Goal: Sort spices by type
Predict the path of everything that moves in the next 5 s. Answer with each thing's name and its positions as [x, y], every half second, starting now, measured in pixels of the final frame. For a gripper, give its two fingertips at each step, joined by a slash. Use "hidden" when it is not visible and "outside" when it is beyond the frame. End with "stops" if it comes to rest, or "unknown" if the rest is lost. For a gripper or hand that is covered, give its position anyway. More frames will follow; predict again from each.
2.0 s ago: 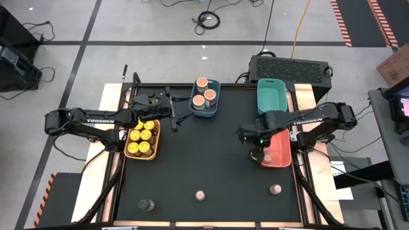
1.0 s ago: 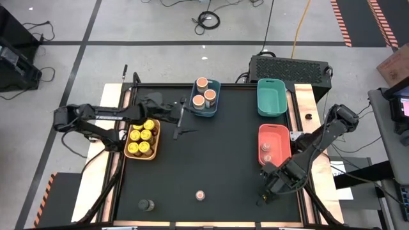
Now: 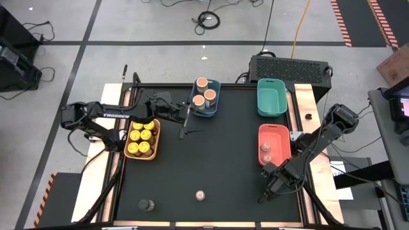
right gripper: [271, 186]/[277, 193] [269, 184]/[275, 191] [264, 178]/[270, 185] [260, 155]/[264, 163] [263, 139]/[265, 147] [265, 138]/[266, 146] [266, 137]/[267, 146] [267, 137]/[267, 145] [265, 137]/[266, 145] [264, 135]/[265, 146] [259, 138]/[261, 150]

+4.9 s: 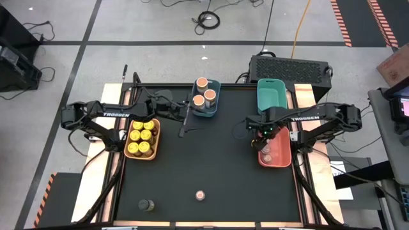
left gripper: [207, 112]/[204, 128] [203, 127]/[198, 142] [200, 141]/[193, 155] [190, 148]/[183, 161] [177, 144]/[169, 157] [180, 139]/[173, 154] [184, 133]/[178, 149] [184, 133]/[179, 149] [186, 132]/[182, 146] stops
right gripper: [263, 135]/[265, 147] [243, 152]/[248, 163] [223, 168]/[231, 180] [207, 183]/[216, 194] [198, 191]/[207, 202] stops

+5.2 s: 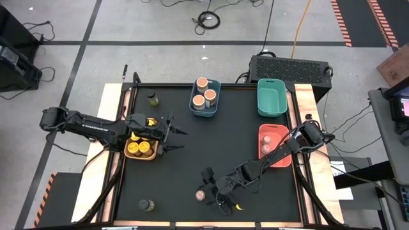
small pink-capped spice bottle: [200, 195] [200, 195] [199, 194] [199, 194] [198, 194] [223, 166] [263, 132] hidden hidden hidden hidden
right gripper: [196, 190]/[206, 204] [195, 187]/[205, 202] [195, 189]/[203, 200] [194, 190]/[202, 200] [194, 189]/[201, 199] [220, 161]/[225, 171] [261, 129]/[262, 138] [271, 132]/[273, 141] [273, 137]/[277, 144] stops

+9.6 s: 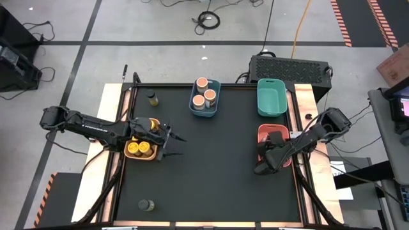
left gripper: [187, 141]/[183, 154] [187, 141]/[183, 154] [184, 137]/[180, 150] [176, 125]/[175, 139] [170, 129]/[168, 142] [156, 119]/[151, 127] [156, 98]/[148, 101] [157, 94]/[147, 97] [158, 95]/[149, 99] stops
right gripper: [272, 137]/[281, 146] [257, 135]/[266, 146] [238, 135]/[243, 149] [232, 117]/[228, 131] [217, 110]/[214, 123] [198, 115]/[198, 127] [195, 119]/[196, 125] [198, 123]/[198, 125] [203, 125]/[203, 127] [209, 121]/[210, 123] [220, 115]/[221, 117]

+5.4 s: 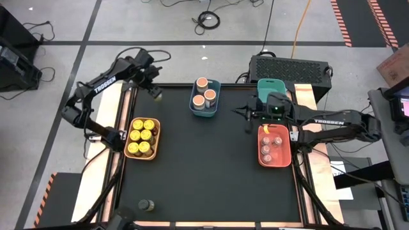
black-capped green spice bottle: [157, 95] [187, 97] [218, 98] [236, 101] [236, 105] [236, 109] [238, 111] [237, 105] [238, 106] [239, 107] [229, 114]
left gripper: [160, 92]/[153, 96] [190, 93]/[183, 98] [219, 95]/[213, 101] [237, 97]/[231, 103] [236, 100]/[230, 106] [236, 103]/[229, 109] [237, 104]/[231, 111] [236, 100]/[227, 109] [221, 105]/[212, 116] [205, 111]/[197, 122] [209, 103]/[205, 116]
right gripper: [231, 109]/[232, 111] [239, 108]/[238, 114] [246, 106]/[244, 117] [248, 104]/[244, 118] [242, 101]/[237, 115] [236, 98]/[230, 113] [235, 100]/[231, 114] [235, 102]/[233, 110] [233, 102]/[232, 110] [232, 101]/[231, 109] [222, 109]/[223, 116]

